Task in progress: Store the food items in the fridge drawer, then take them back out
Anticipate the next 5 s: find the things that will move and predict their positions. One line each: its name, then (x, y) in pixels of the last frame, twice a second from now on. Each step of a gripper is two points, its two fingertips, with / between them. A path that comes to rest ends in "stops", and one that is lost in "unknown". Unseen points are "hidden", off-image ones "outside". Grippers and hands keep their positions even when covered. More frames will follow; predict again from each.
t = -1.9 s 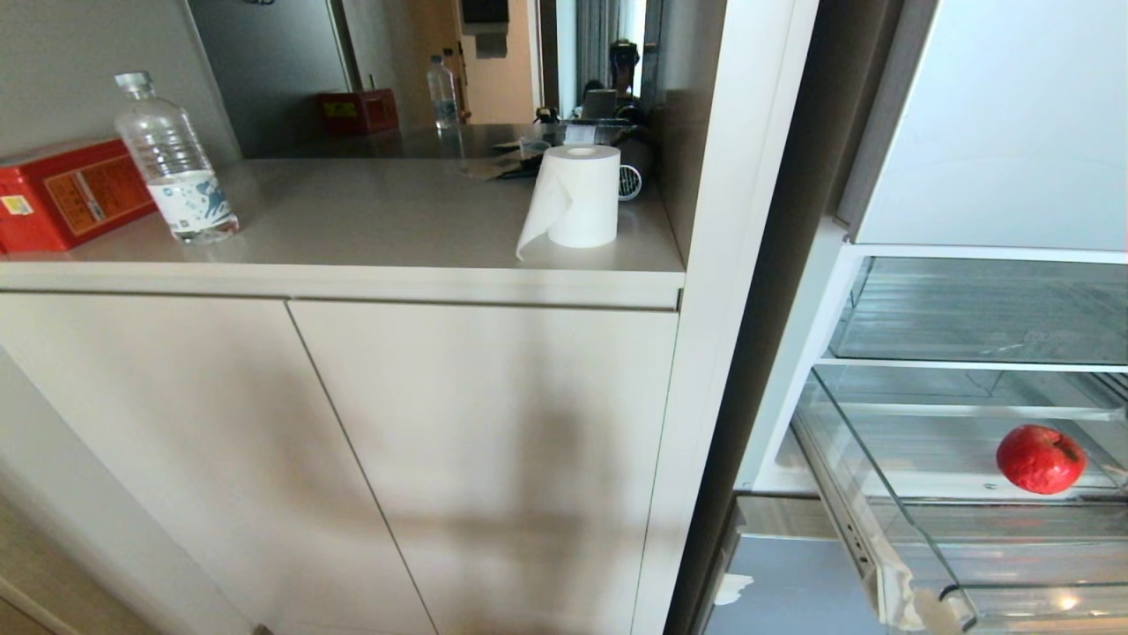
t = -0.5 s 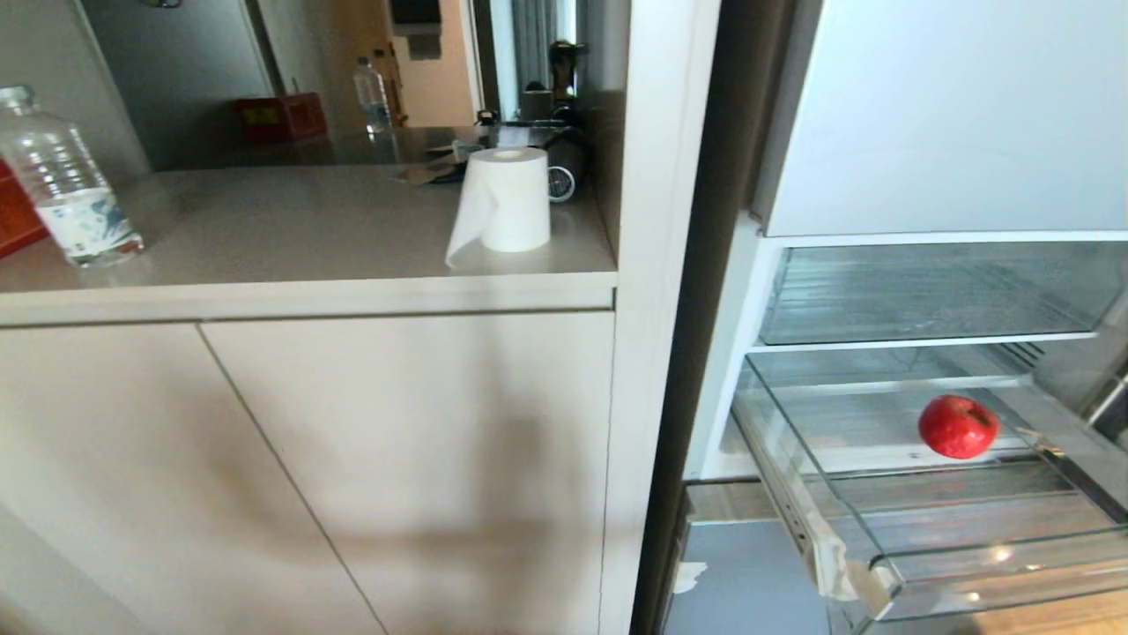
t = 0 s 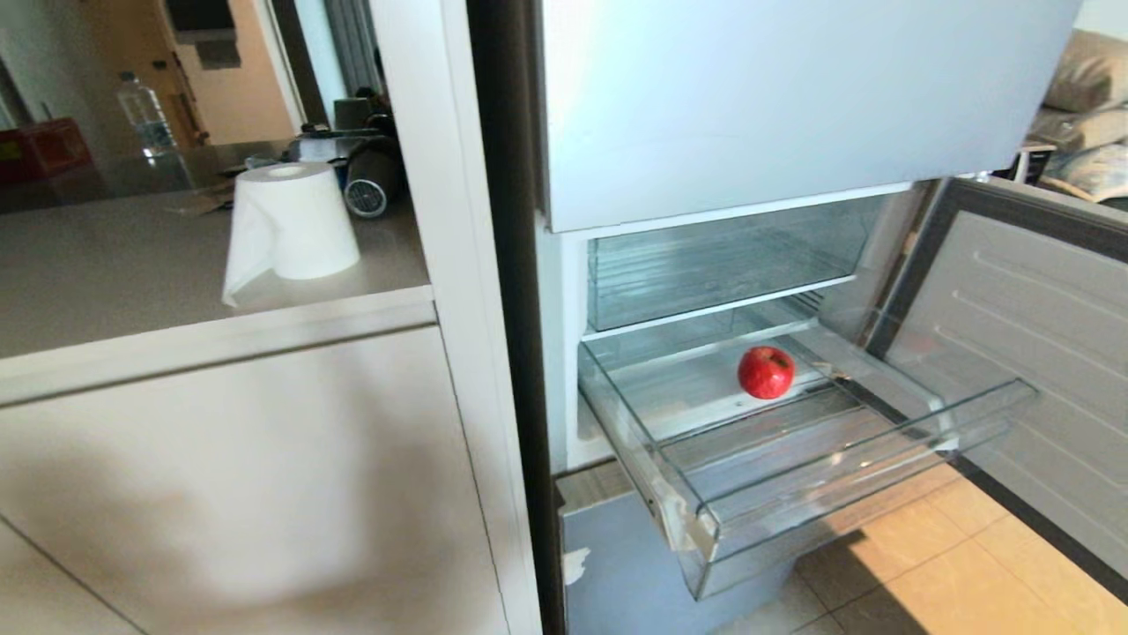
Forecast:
red apple: (765, 372) (624, 355) (575, 356) stops
clear plastic fridge drawer: (781, 434) (625, 416) (571, 416) stops

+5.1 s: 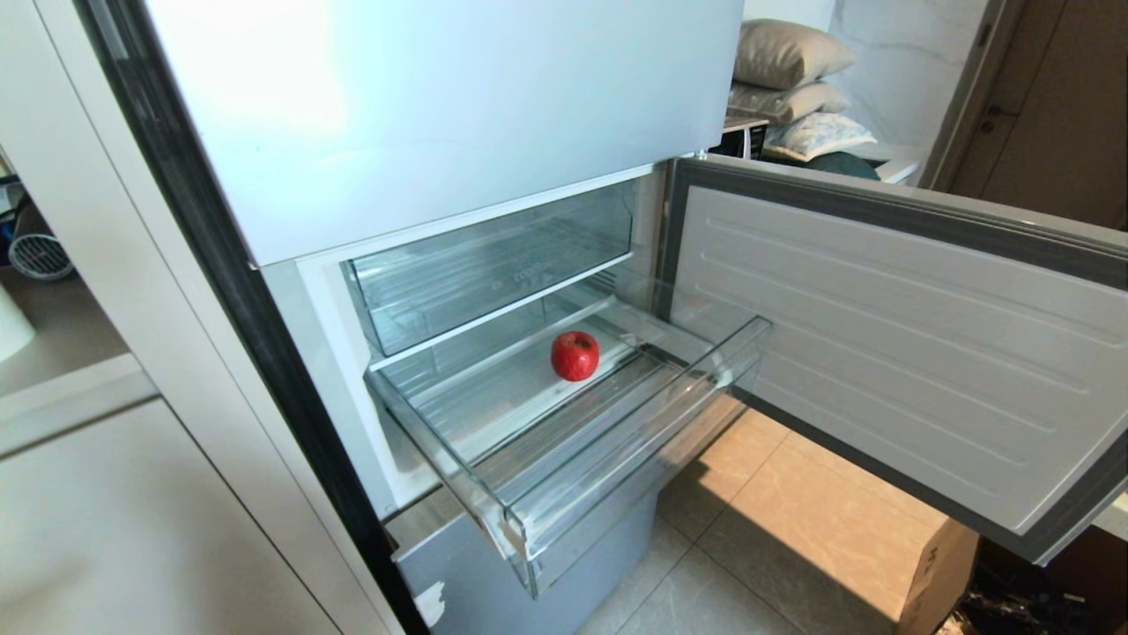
red apple: (575, 356) (575, 356) (575, 356) (575, 356) (575, 356) (575, 356) (575, 356) (600, 357) (731, 369) (845, 391) (872, 399)
clear plastic fridge drawer: (571, 416) (571, 416) (571, 416) (571, 416) (571, 416) (571, 416) (571, 416) (598, 417) (742, 432) (867, 455) (894, 464)

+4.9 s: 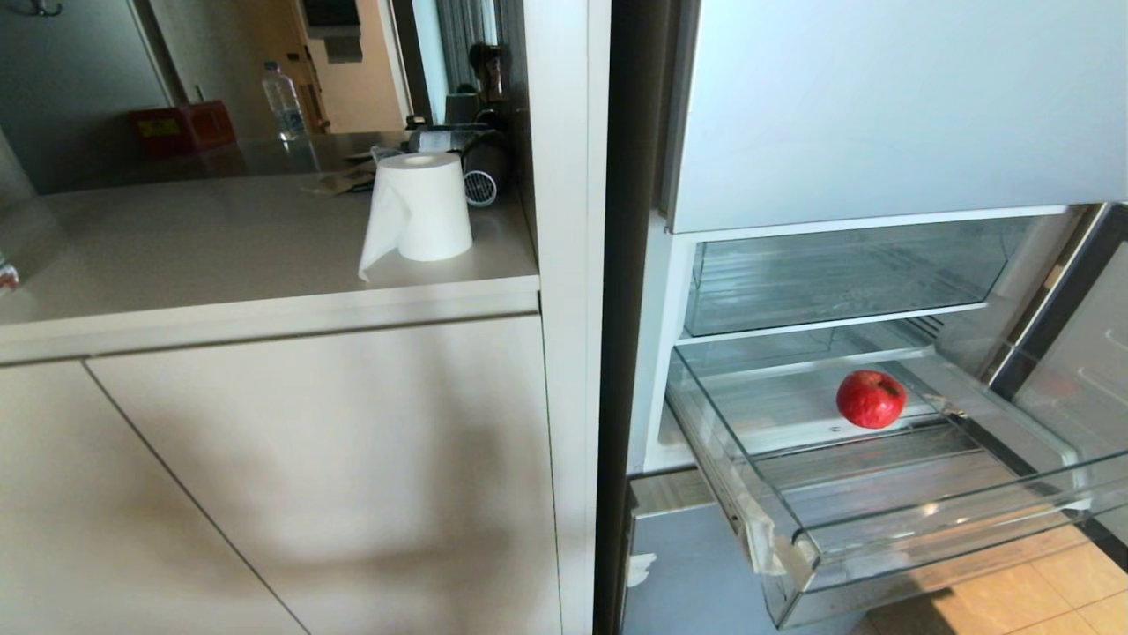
red apple: (872, 399) (872, 399) (872, 399) (872, 399) (872, 399) (872, 398) (870, 397) (883, 395) (926, 391) (991, 442) (1081, 559)
right gripper: outside (1049, 395)/(1126, 309) (964, 351)/(1047, 238) (898, 372)/(967, 273) (858, 378)/(915, 291) (838, 389)/(887, 312) (834, 390)/(882, 332) (844, 389)/(895, 343) (881, 380)/(942, 336) (901, 376)/(968, 332) outside

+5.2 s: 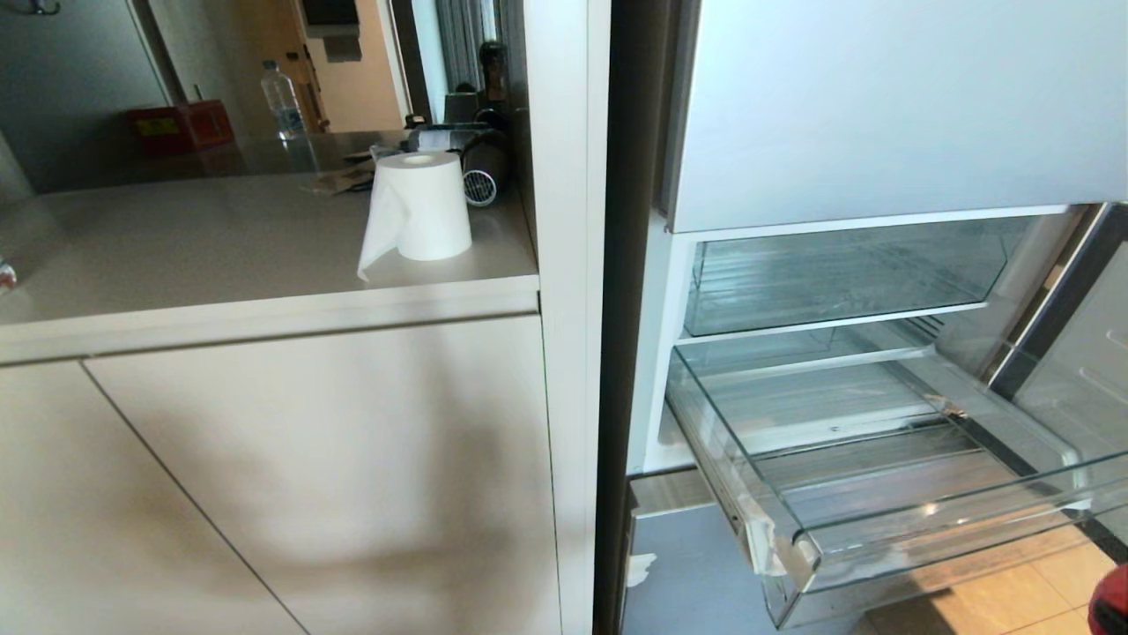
clear plastic fridge drawer: (894, 464) (893, 464) (887, 461) (795, 440) (643, 421) (530, 418) stops

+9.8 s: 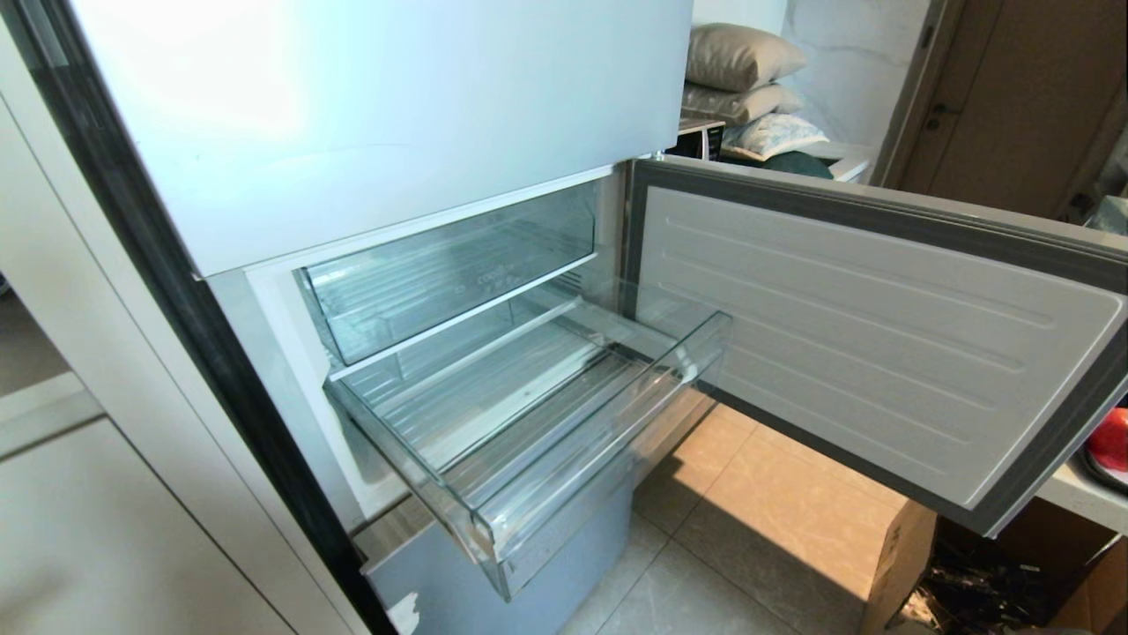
clear plastic fridge drawer: (530, 418) (530, 418) (530, 418) (630, 428) (746, 440) (852, 451) (844, 443) (835, 436) (823, 423) (804, 394) (788, 369)
right gripper: outside outside outside outside outside outside outside outside (876, 509)/(933, 420) (863, 486)/(941, 401) (851, 466)/(948, 385)

